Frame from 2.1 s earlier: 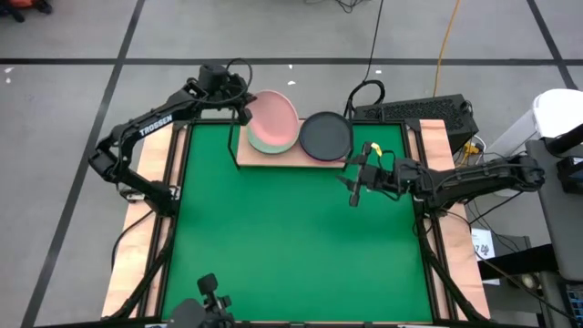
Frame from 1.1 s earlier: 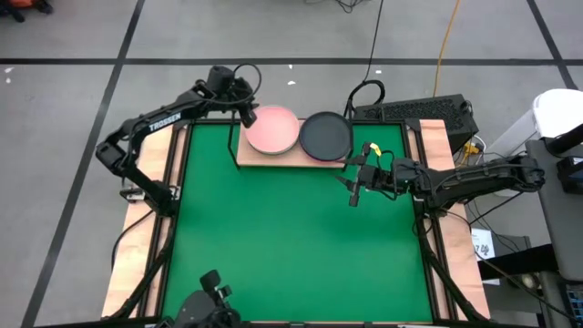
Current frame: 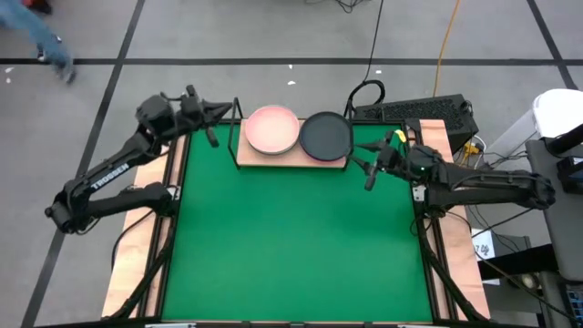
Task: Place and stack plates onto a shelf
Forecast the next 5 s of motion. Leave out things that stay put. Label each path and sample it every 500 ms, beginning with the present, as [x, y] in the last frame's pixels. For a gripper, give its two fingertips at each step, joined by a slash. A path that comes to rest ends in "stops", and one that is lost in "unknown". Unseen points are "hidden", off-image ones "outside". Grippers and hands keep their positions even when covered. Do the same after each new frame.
robot's left gripper: [233, 104]/[233, 104] [224, 122]/[224, 122] [221, 133]/[221, 133] [203, 145]/[203, 146] [202, 153]/[203, 154] [209, 155]/[209, 156] [217, 156]/[217, 157] [219, 166]/[219, 167] [224, 185]/[223, 186] [227, 193]/[227, 193] [227, 196]/[227, 196]
robot's right gripper: [349, 154]/[353, 144] [366, 153]/[370, 143] [375, 156]/[376, 155] [389, 162]/[389, 162] [378, 168]/[378, 168] [376, 169]/[376, 169] [375, 171]/[375, 171] [375, 169]/[375, 169] [370, 176]/[370, 176] stops

